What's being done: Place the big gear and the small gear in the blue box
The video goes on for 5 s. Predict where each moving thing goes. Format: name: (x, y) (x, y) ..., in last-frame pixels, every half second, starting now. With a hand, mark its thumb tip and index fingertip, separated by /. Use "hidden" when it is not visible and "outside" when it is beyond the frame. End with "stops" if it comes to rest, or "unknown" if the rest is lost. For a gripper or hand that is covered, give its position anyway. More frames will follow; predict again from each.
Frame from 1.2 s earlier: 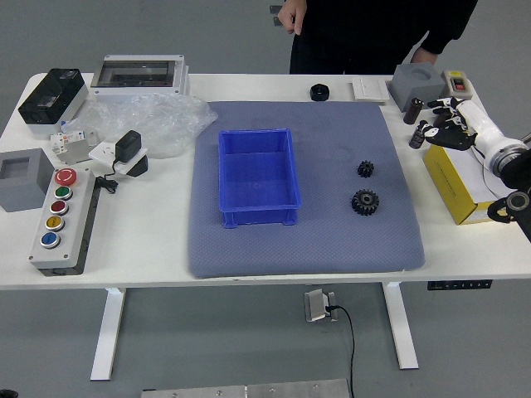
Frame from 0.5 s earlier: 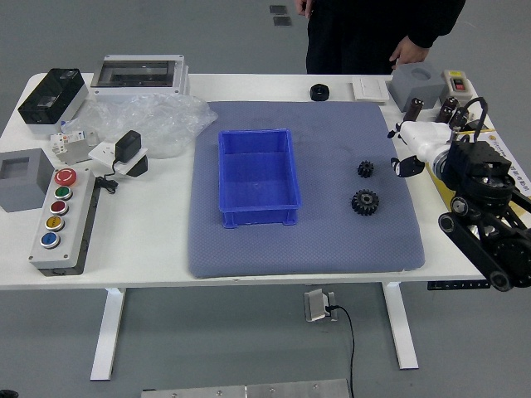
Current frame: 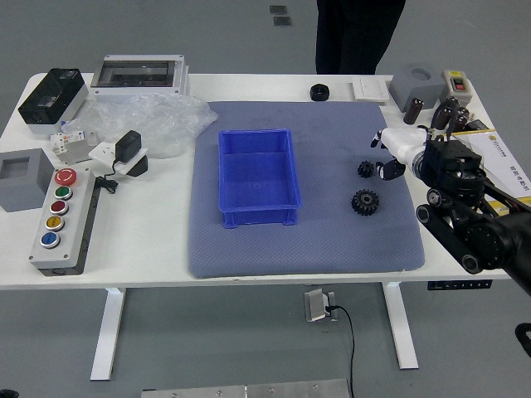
small black gear: (366, 169) (366, 169) (366, 169) (366, 169) (367, 168) (368, 161) (369, 138) (306, 128) (251, 162) (239, 184) (234, 183)
white and black robot hand: (379, 167)/(373, 146) (376, 176)/(369, 157) (370, 176)/(363, 157) (365, 182)/(358, 160) (365, 185)/(359, 164) (366, 176)/(363, 159) (367, 153)/(363, 136) (308, 146)/(299, 124) (258, 172)/(245, 136) (271, 175)/(263, 118) (325, 184)/(323, 132)
human hand on the left: outside outside outside outside outside outside outside outside (290, 18)/(283, 14) (294, 29)/(287, 26) (295, 28)/(288, 24)

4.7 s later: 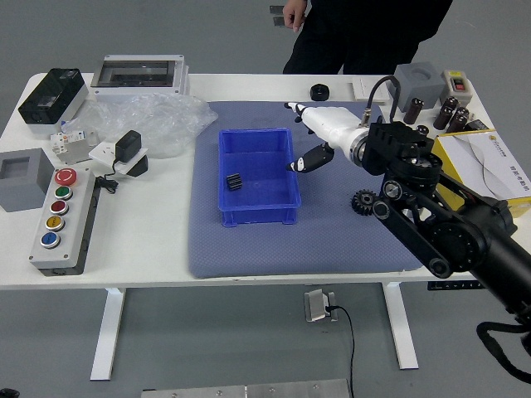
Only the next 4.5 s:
big black gear: (365, 202) (365, 202) (365, 202) (365, 202) (364, 201) (358, 168) (305, 147) (259, 163) (252, 183) (252, 183)
white and black robot hand: (289, 167)/(285, 105) (349, 196)/(348, 150) (363, 214)/(359, 177) (362, 213)/(358, 190) (358, 210)/(358, 189) (354, 177)/(353, 154) (304, 159)/(300, 133) (257, 169)/(254, 139) (254, 162)/(256, 115) (309, 124)/(324, 78)
human hand on the left: (296, 31)/(289, 27) (294, 27)/(288, 22) (291, 30)/(284, 26) (295, 30)/(287, 27) (293, 32)/(285, 29) (291, 32)/(284, 29) (300, 38)/(292, 35) (297, 37)/(290, 33) (294, 39)/(286, 36) (278, 51)/(270, 48)

